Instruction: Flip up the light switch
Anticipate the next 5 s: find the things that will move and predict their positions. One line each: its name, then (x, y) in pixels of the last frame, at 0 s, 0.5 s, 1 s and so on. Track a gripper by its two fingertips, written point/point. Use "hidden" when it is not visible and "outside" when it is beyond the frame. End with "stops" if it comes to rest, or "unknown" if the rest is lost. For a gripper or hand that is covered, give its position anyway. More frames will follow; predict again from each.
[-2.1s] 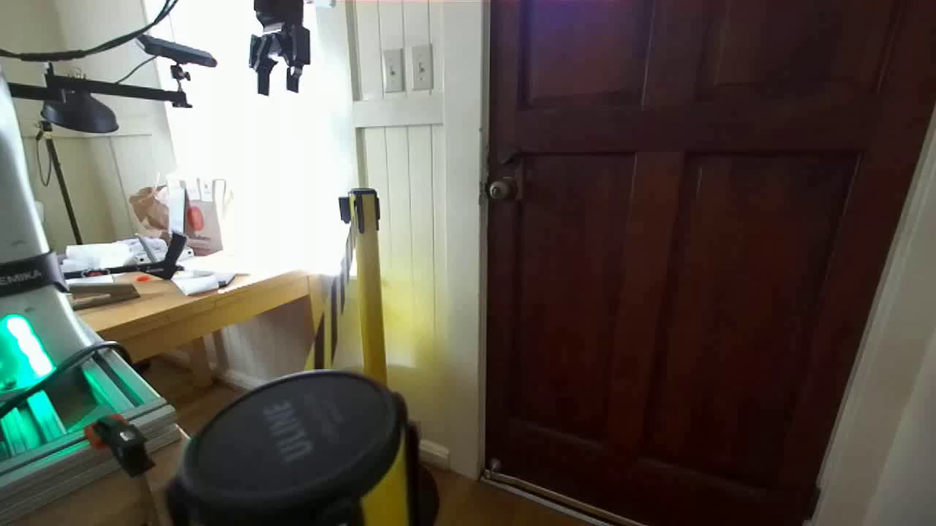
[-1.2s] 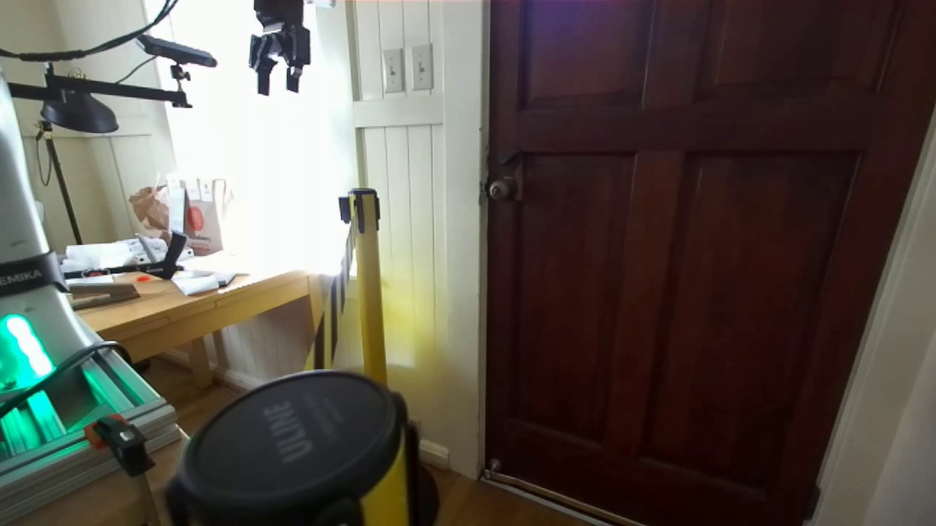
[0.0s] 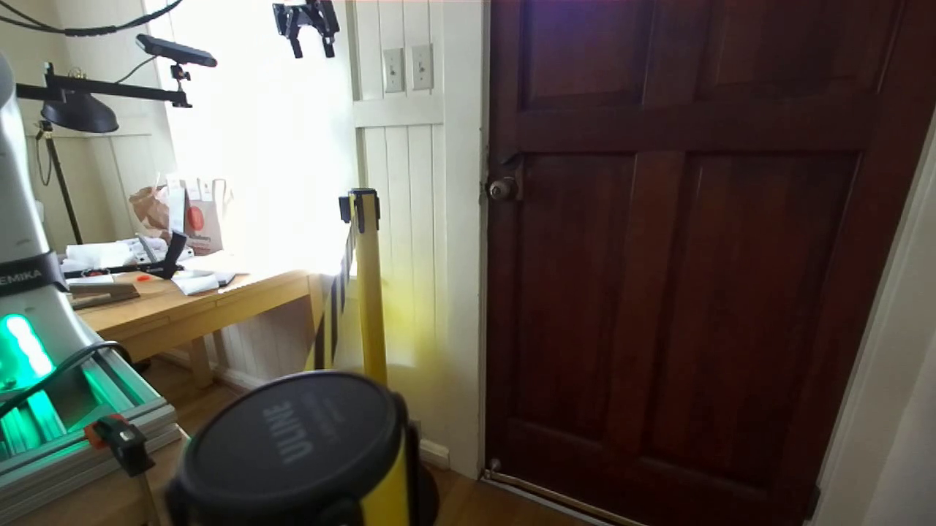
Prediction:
gripper: (330, 58)/(302, 58) (339, 59)/(311, 59) (363, 60)/(336, 61) (392, 59)/(365, 62) (412, 59)/(390, 62) (423, 66)/(402, 69) (426, 72)/(410, 74) (427, 73)/(417, 75) (421, 74)/(419, 75) stops

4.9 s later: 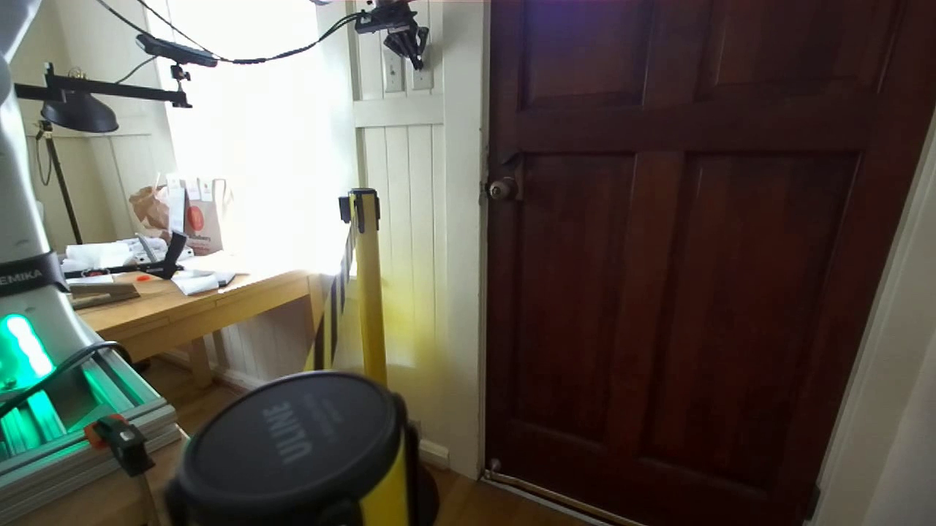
gripper: (420, 68)/(418, 69) (420, 36)/(408, 39) (404, 25)/(378, 32) (397, 52)/(369, 57) (391, 69)/(374, 71) (395, 72)/(382, 73) stops

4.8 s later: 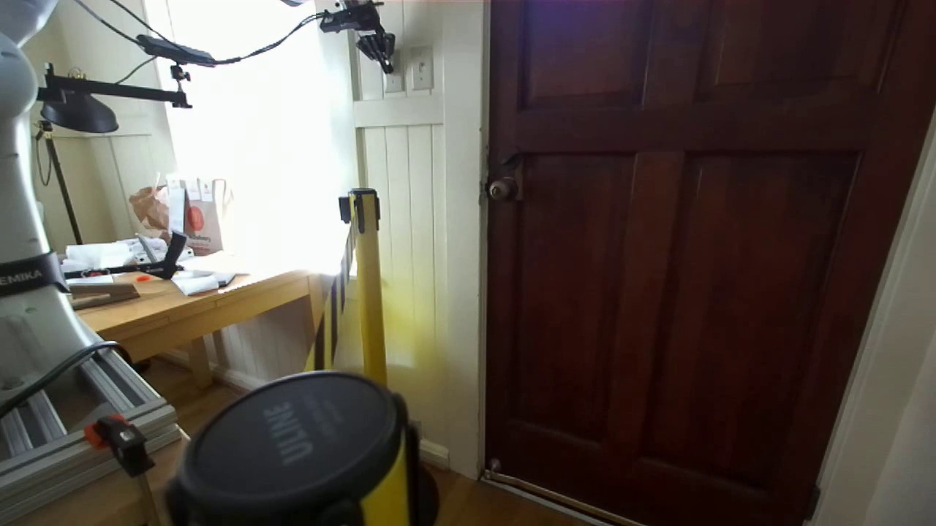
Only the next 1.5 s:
gripper: (391, 72)/(389, 72) (391, 64)/(387, 64) (384, 25)/(366, 30) (358, 16)/(330, 23)

